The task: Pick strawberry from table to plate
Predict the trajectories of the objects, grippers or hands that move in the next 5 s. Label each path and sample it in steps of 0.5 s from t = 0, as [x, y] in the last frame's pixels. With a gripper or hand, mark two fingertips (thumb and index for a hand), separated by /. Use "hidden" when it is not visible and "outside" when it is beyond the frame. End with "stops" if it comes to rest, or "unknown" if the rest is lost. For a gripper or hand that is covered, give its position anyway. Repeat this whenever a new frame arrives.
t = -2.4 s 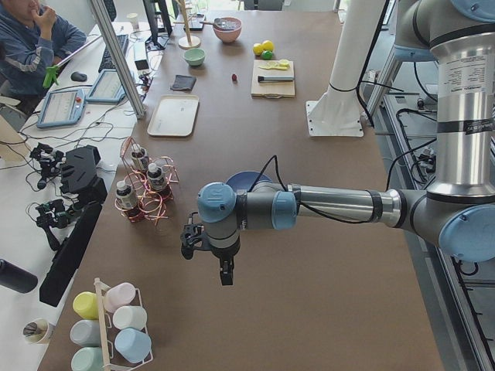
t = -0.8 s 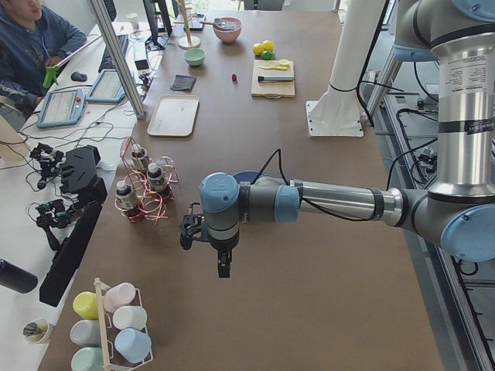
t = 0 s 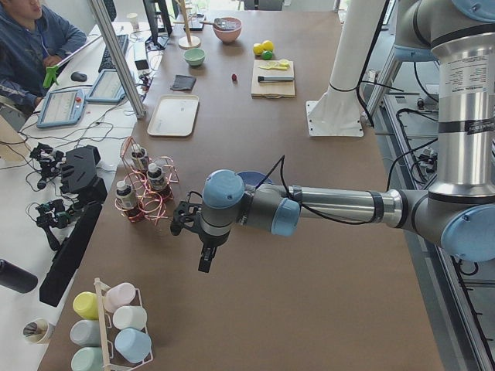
blue plate: [251, 192] [251, 192] [251, 192] [251, 192] [251, 192] [251, 191] [250, 186] [239, 168] [225, 139] [227, 127] [232, 116]
hand on the left: [43, 97]/[44, 101] [43, 97]/[44, 101] [43, 93]/[45, 96] [46, 78]/[49, 82] [45, 71]/[48, 75] [33, 46]/[39, 47] [16, 5]/[25, 1] stops
robot's left gripper: [205, 267]/[213, 240] [195, 249]/[208, 224] [207, 234]/[217, 212] [222, 231]/[230, 210] [235, 223]/[241, 203] [237, 221]/[242, 205] [239, 213]/[240, 211] [232, 193]/[232, 192] [218, 159]/[218, 158] [223, 139]/[223, 138] [228, 129]/[228, 128]
robot's right gripper: [256, 11]/[255, 5] [254, 11]/[254, 5] [251, 11]/[249, 5] [250, 15]/[248, 10] [249, 19]/[248, 13] stops

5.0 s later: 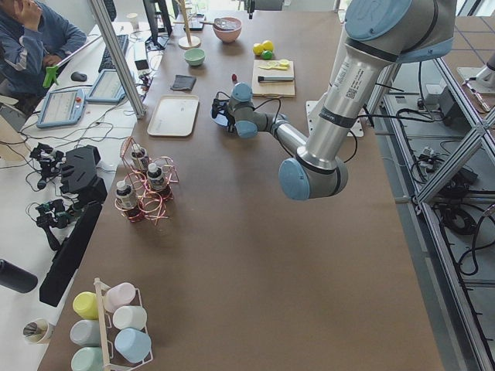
hand on the left: [18, 7]/[25, 2] [28, 41]/[33, 39] [38, 75]/[42, 76] [43, 93]/[46, 97] [43, 94]/[45, 98] [43, 95]/[45, 99] stops
hand on the right: [51, 57]/[43, 62] [51, 57]/[42, 62] [51, 57]/[42, 62] [51, 58]/[42, 62] [52, 58]/[43, 64] [50, 59]/[44, 66] [66, 47]/[65, 55] [97, 26]/[101, 32] [80, 34]/[81, 40] [63, 42]/[60, 48] [45, 50]/[39, 56]
robot's left gripper: [229, 129]/[229, 128] [227, 130]/[228, 125] [226, 143]/[229, 128] [219, 176]/[225, 159] [200, 232]/[213, 212] [201, 273]/[218, 249] [220, 291]/[235, 264] [229, 297]/[242, 268] stops
robot's right gripper: [249, 20]/[248, 15] [250, 22]/[248, 16] [242, 30]/[242, 24] [237, 48]/[238, 42] [237, 63]/[238, 56] [237, 67]/[238, 59] [237, 72]/[238, 64] [233, 81]/[233, 73] [233, 82]/[233, 75] stops

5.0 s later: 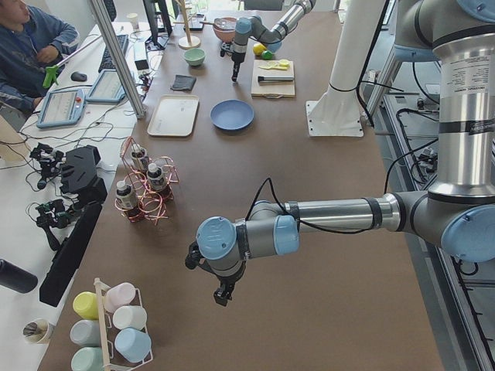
red strawberry: [234, 78] [233, 82] [233, 91] [234, 103] [235, 115] [233, 116] stops
green-handled reacher tool: [74, 55] [74, 55] [74, 55] [74, 55] [74, 55] [74, 55] [74, 55] [74, 55] [74, 55] [74, 55] [66, 48]
hand on the left: [42, 98]/[43, 102] [42, 98]/[43, 102] [42, 98]/[43, 102] [42, 98]/[43, 102] [42, 98]/[43, 102] [42, 98]/[43, 102] [42, 98]/[43, 102] [40, 88]/[41, 92] [40, 74]/[40, 78] [52, 74]/[54, 79] [41, 72]/[43, 77]
hand on the right: [44, 50]/[38, 56] [50, 56]/[42, 61] [52, 59]/[43, 63] [52, 59]/[43, 63] [52, 59]/[43, 63] [51, 59]/[42, 63] [50, 59]/[41, 63] [50, 59]/[41, 64] [50, 60]/[40, 64] [51, 59]/[42, 65] [51, 49]/[47, 57]
robot's right gripper: [232, 81]/[233, 79] [230, 87]/[232, 85] [228, 101]/[230, 98] [231, 113]/[233, 111] [233, 117]/[235, 114] [231, 118]/[233, 115] [225, 116]/[231, 108] [215, 94]/[221, 86] [221, 59]/[223, 51] [233, 29]/[232, 21] [245, 12]/[242, 4]

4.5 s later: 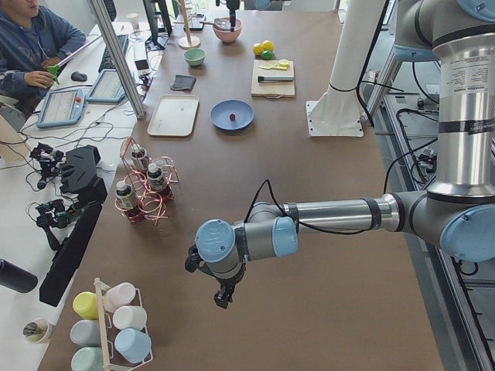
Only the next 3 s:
green-handled reacher tool: [74, 55] [66, 49] [59, 43] [57, 47] [55, 50] [54, 44] [53, 37]
hand on the left: [53, 74]/[55, 79] [42, 72]/[44, 77] [32, 71]/[33, 76] [34, 88]/[35, 93] [37, 102]/[38, 106] [40, 87]/[42, 92] [43, 73]/[46, 79]
hand on the right: [51, 60]/[42, 65] [51, 50]/[47, 57] [50, 41]/[51, 51] [49, 49]/[50, 58] [48, 56]/[50, 64] [52, 45]/[55, 53] [56, 35]/[61, 42]
robot's left gripper: [229, 299]/[242, 271] [226, 297]/[239, 269] [216, 290]/[227, 261] stops
robot's right gripper: [232, 30]/[231, 22] [244, 12]/[242, 4] [249, 10]/[248, 2] stops

